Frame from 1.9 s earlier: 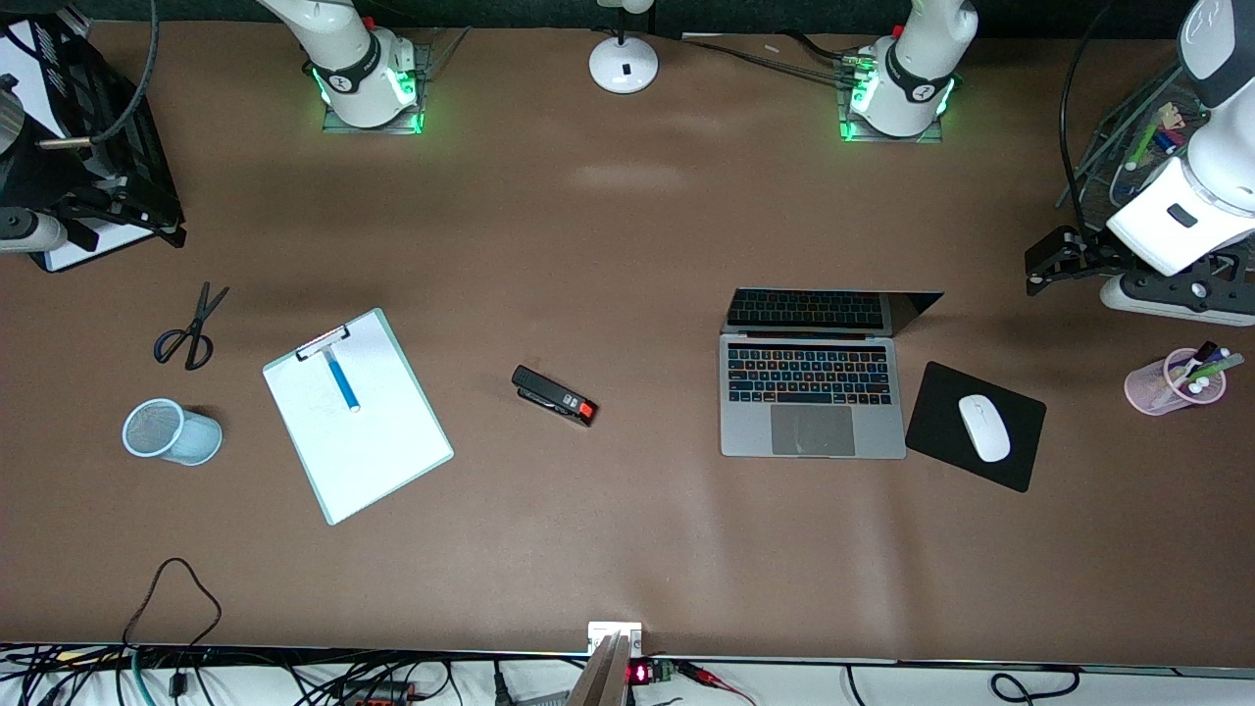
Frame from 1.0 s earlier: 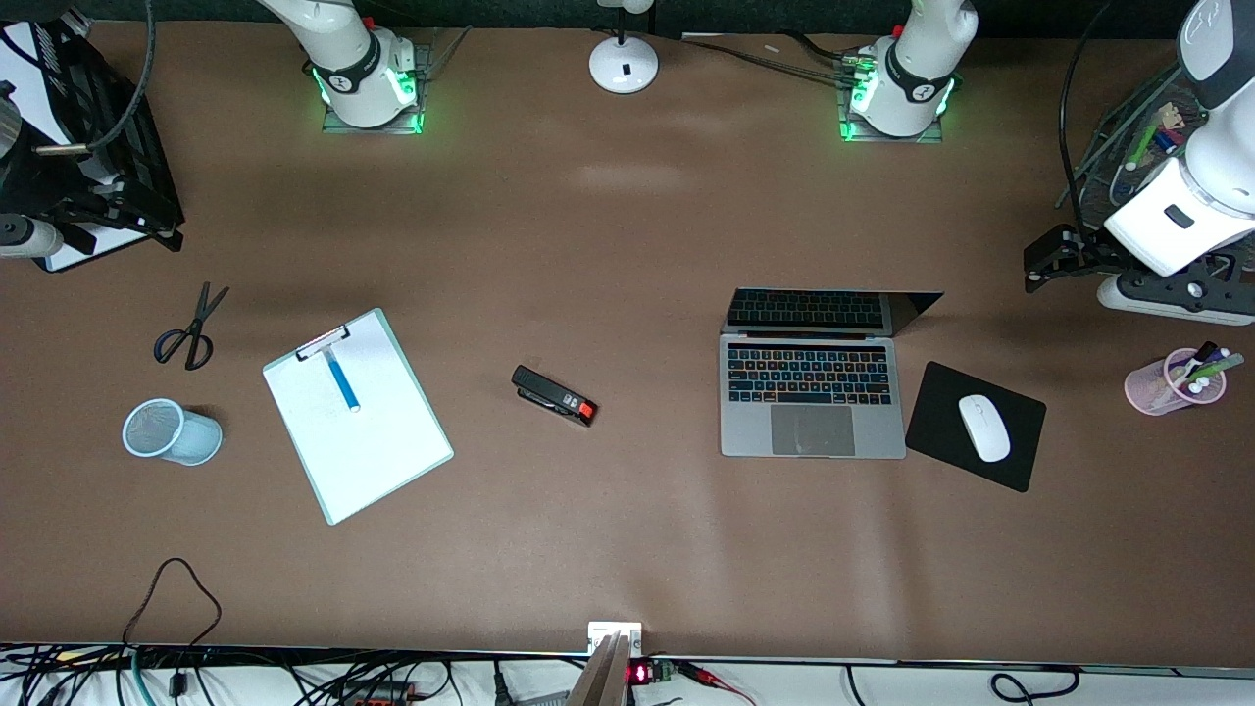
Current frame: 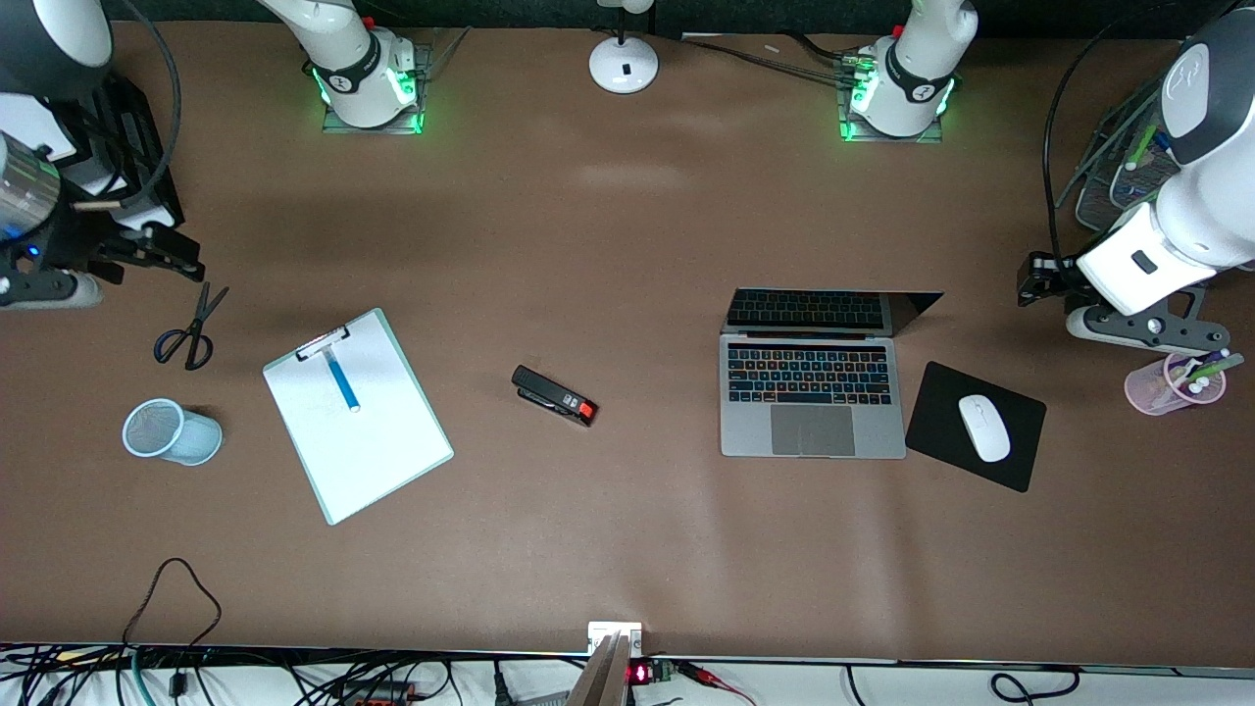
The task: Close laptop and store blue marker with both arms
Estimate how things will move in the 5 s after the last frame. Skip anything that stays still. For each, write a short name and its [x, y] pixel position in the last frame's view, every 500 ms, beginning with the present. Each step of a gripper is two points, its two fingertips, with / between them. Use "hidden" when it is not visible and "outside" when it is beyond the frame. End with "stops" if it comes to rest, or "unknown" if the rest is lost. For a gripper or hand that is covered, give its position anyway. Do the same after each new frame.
robot's left gripper: [1020, 299]/[1066, 307] [1018, 288]/[1019, 288] [911, 244]/[911, 244] [840, 255]/[840, 255] [832, 276]/[833, 276] [845, 314]/[846, 314] [846, 343]/[847, 343] [842, 378]/[842, 378] [834, 401]/[834, 401] [829, 414]/[830, 414] [825, 430]/[826, 430]
robot's right gripper: [124, 278]/[197, 275] [158, 303]/[227, 301] [191, 333]/[256, 331] [221, 370]/[281, 358] [245, 391]/[296, 374] [294, 403]/[332, 386] [321, 410]/[349, 396] [339, 407]/[364, 393] stops

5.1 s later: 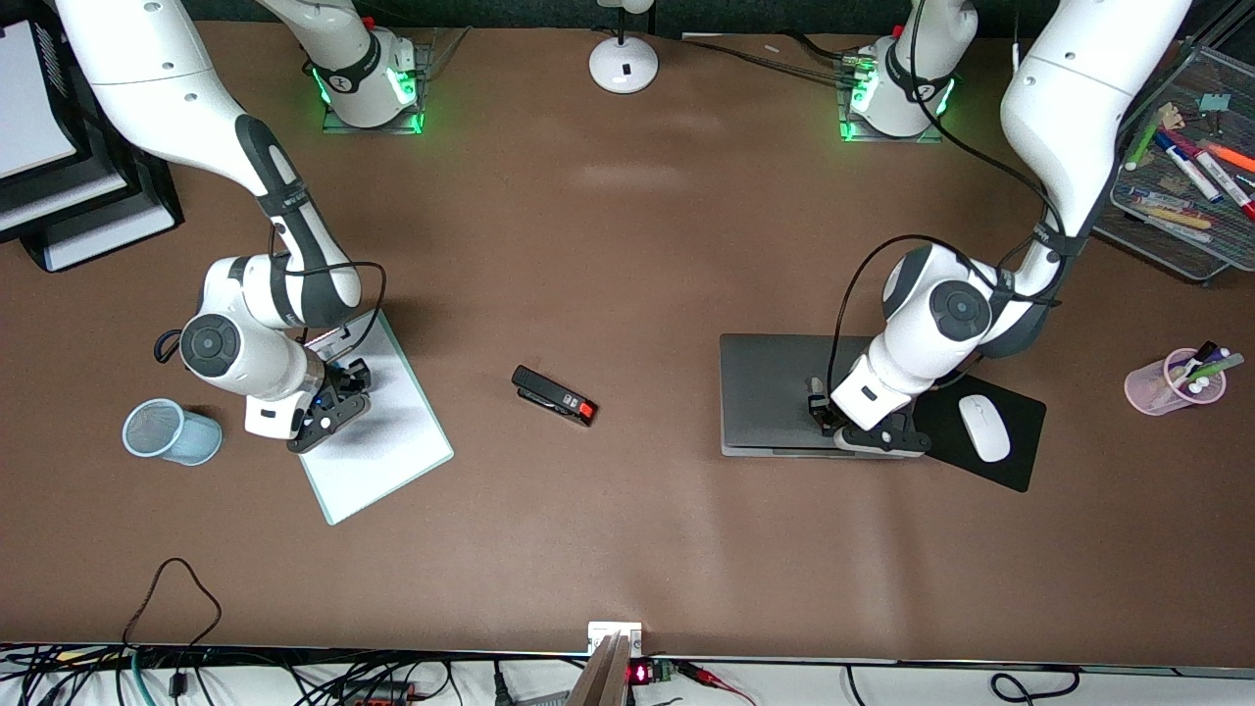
blue marker: [341, 378] [341, 379] [337, 382] [310, 394] [252, 398] [195, 394] [146, 374] [107, 378] [119, 396] [130, 409] [140, 413]
robot's left gripper: [825, 431]/[825, 431] [820, 434]/[821, 434] [820, 437]/[820, 437] [843, 435]/[843, 435] [890, 378]/[891, 378] [936, 320]/[939, 321] [945, 295]/[995, 306] [982, 293]/[1057, 303] [1046, 296]/[1128, 296] [1044, 257]/[1120, 254] [1037, 254]/[1114, 252]
robot's right gripper: [345, 407]/[362, 395] [347, 405]/[355, 399] [344, 414]/[352, 408] [317, 424]/[326, 417] [272, 420]/[281, 412] [204, 398]/[212, 388] [159, 382]/[166, 370] [114, 380]/[121, 368] [127, 396]/[134, 386] [136, 405]/[142, 395] [141, 408]/[148, 399]

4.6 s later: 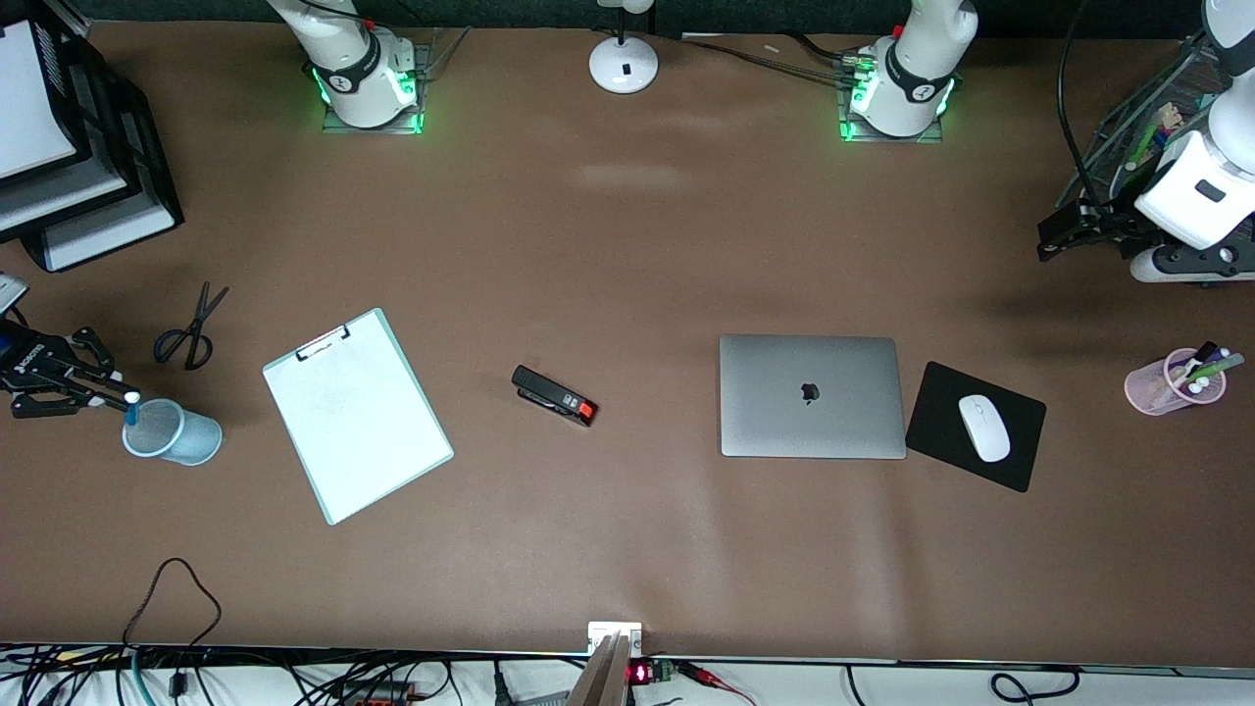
blue marker: [131, 410] [141, 414] [150, 418] [159, 421] [167, 424] stops
robot's right gripper: [136, 406]/[142, 396] [143, 410]/[150, 400] [163, 415]/[170, 405] [143, 422]/[162, 398] [105, 437]/[146, 381] [114, 437]/[152, 376] [121, 432]/[170, 376] [156, 399]/[209, 357] [168, 374]/[227, 343] [165, 360]/[234, 332] [165, 348]/[240, 327]

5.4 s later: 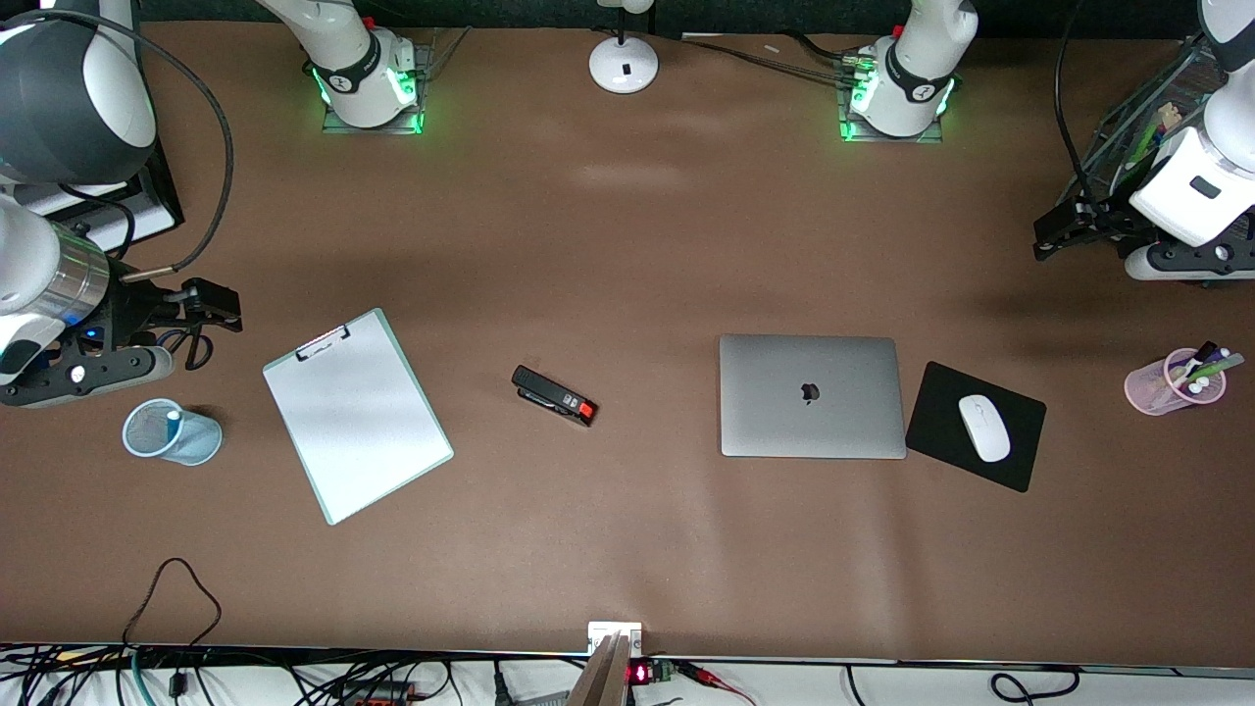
robot's right gripper: [157, 343]/[235, 324] [158, 336]/[235, 325] [112, 313]/[194, 306] [76, 287]/[162, 283] [67, 272]/[154, 267] [69, 273]/[156, 268] [70, 273]/[156, 267] [78, 261]/[163, 256] [72, 263]/[157, 257] [81, 249]/[163, 243] [86, 240]/[168, 236]

